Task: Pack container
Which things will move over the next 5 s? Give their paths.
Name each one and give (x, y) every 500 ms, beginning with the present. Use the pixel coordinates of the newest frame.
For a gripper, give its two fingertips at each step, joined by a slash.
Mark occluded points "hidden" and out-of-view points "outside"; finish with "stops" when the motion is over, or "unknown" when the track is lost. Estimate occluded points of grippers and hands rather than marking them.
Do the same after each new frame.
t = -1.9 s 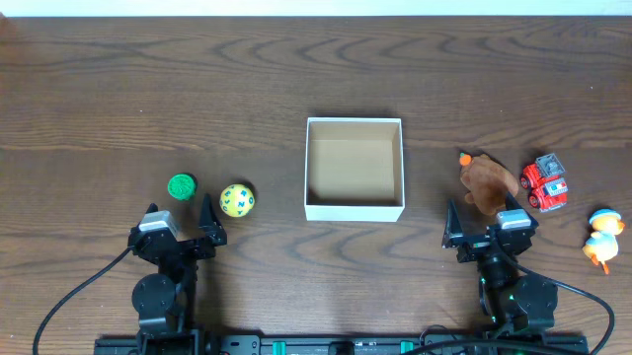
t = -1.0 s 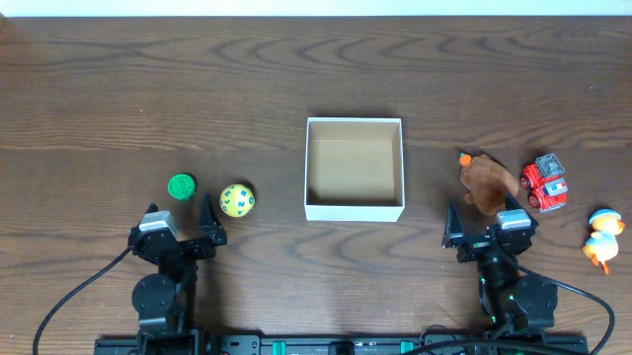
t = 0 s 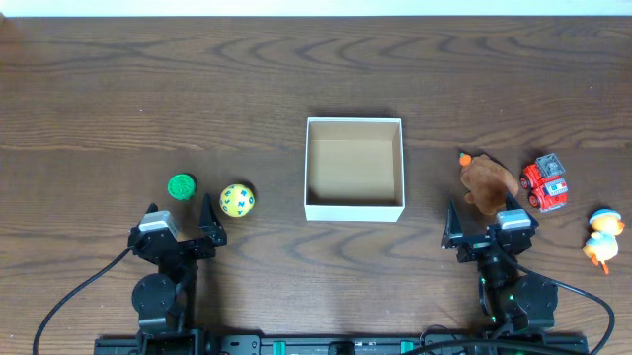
robot's left gripper: (156, 206)/(206, 196) (159, 207)/(208, 198) (144, 190)/(198, 177) stops
robot's right gripper: (450, 201)/(503, 194) (450, 199)/(501, 194) (479, 161)/(535, 162) (528, 125)/(587, 131) (535, 155)/(589, 144) (536, 165)/(587, 157) (518, 182)/(565, 175) (517, 183)/(553, 180) stops

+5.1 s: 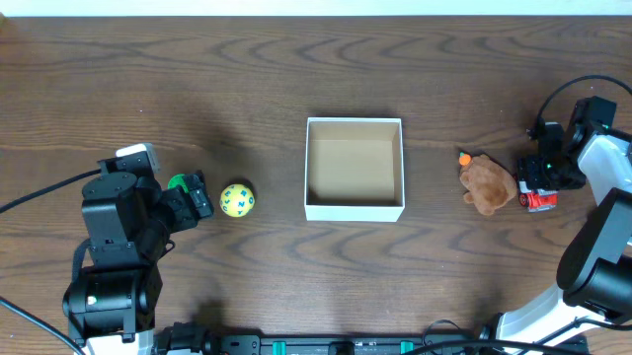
red toy fire truck: (536, 182) (534, 182) (533, 182) (540, 177) (528, 137) (407, 120) (388, 142) (368, 165) stops
robot's right gripper: (518, 183)/(549, 181) (519, 184)/(547, 183) (525, 183)/(542, 182) (533, 172)/(552, 172) (517, 137)/(540, 134) (398, 121)/(418, 117) (366, 148)/(385, 146) (360, 161)/(380, 160) (345, 143)/(391, 134) (486, 133)/(544, 138) (468, 184)/(514, 180)

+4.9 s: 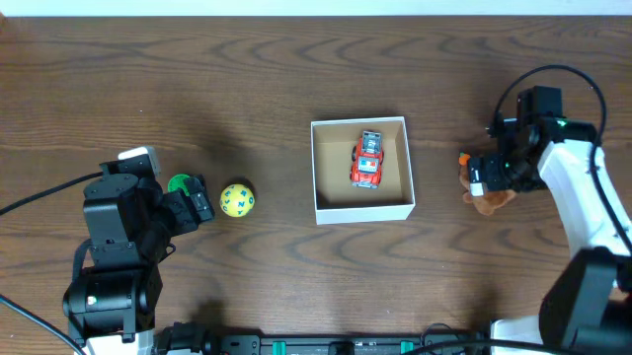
brown plush capybara: (488, 183) (485, 184) (453, 105) (364, 119) (337, 152) (332, 161) stops
orange and blue toy duck: hidden (603, 240) hidden (603, 240) (603, 240) (603, 240) (603, 240) (603, 240) (603, 240) (589, 219) (554, 169)
robot's right gripper: (471, 185)/(519, 181) (486, 189)/(489, 189) (468, 107)/(473, 106) (355, 131)/(360, 131) (337, 158)/(341, 158) (319, 162)/(354, 165) (332, 128)/(383, 128) (535, 139)/(586, 173) (606, 213)/outside (599, 233)/(615, 257) (583, 225)/(583, 225)

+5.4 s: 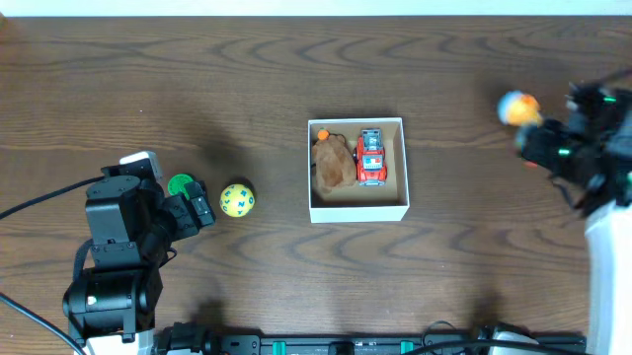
orange and blue toy duck: (525, 128) (462, 156) (399, 183) (372, 194) stops
yellow ball with blue letters: (237, 200) (237, 200) (237, 200) (237, 200) (237, 200) (236, 201) (235, 202) (238, 192) (281, 153) (309, 169) (331, 190)
robot's left gripper: (149, 201)/(201, 186) (149, 201)/(201, 186) (149, 201)/(201, 186) (151, 210)/(203, 194) (173, 175)/(226, 165) (206, 193)/(252, 188) (218, 200)/(244, 198) (228, 205)/(237, 204) (276, 142)/(287, 144) (347, 173)/(361, 181) (323, 165)/(365, 190)
robot's right gripper: (519, 130)/(519, 130) (381, 167)/(382, 167) (354, 193)/(391, 173) (402, 142)/(453, 136) (481, 173)/(531, 191) (478, 179)/(528, 196) stops

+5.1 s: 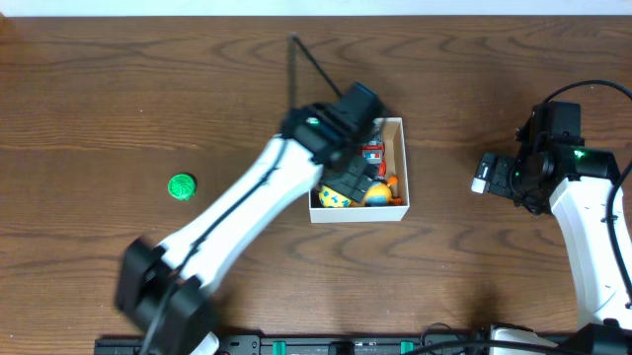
robot's left gripper: (310, 159)/(355, 183) (212, 143)/(268, 147) (308, 151)/(309, 151) (338, 185)/(338, 185) (341, 201)/(342, 201) (334, 193)/(335, 194) (213, 139)/(272, 147) (133, 166)/(184, 147) (158, 190)/(201, 173) (164, 196)/(206, 180) (173, 196)/(202, 185)

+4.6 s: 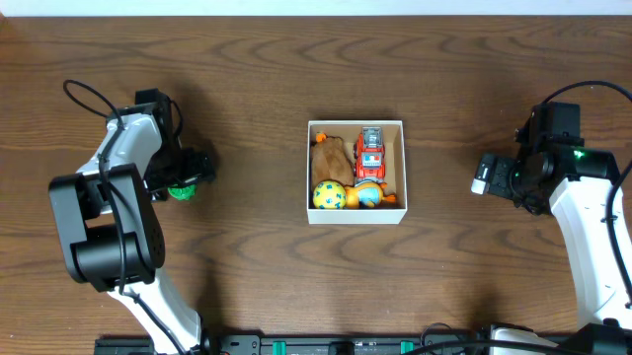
green round toy: (182, 186) (184, 186) (187, 186) (189, 185) hidden hidden (388, 188) stops
robot's left gripper: (166, 198)/(208, 182) (174, 195)/(201, 186) (177, 195)/(198, 187) (202, 172)/(224, 167) (331, 148)/(353, 159) (346, 172)/(385, 197) (264, 117)/(316, 130) (160, 115)/(214, 107) (142, 156)/(202, 147) (137, 218)/(197, 210) (137, 219)/(197, 210)
robot's right gripper: (478, 182)/(528, 197) (478, 182)/(528, 197) (478, 182)/(528, 197) (478, 181)/(528, 196) (478, 181)/(528, 196) (478, 181)/(528, 196) (470, 175)/(521, 187) (446, 106)/(499, 109) (472, 139)/(534, 145) (482, 204)/(539, 216) (483, 205)/(539, 217)

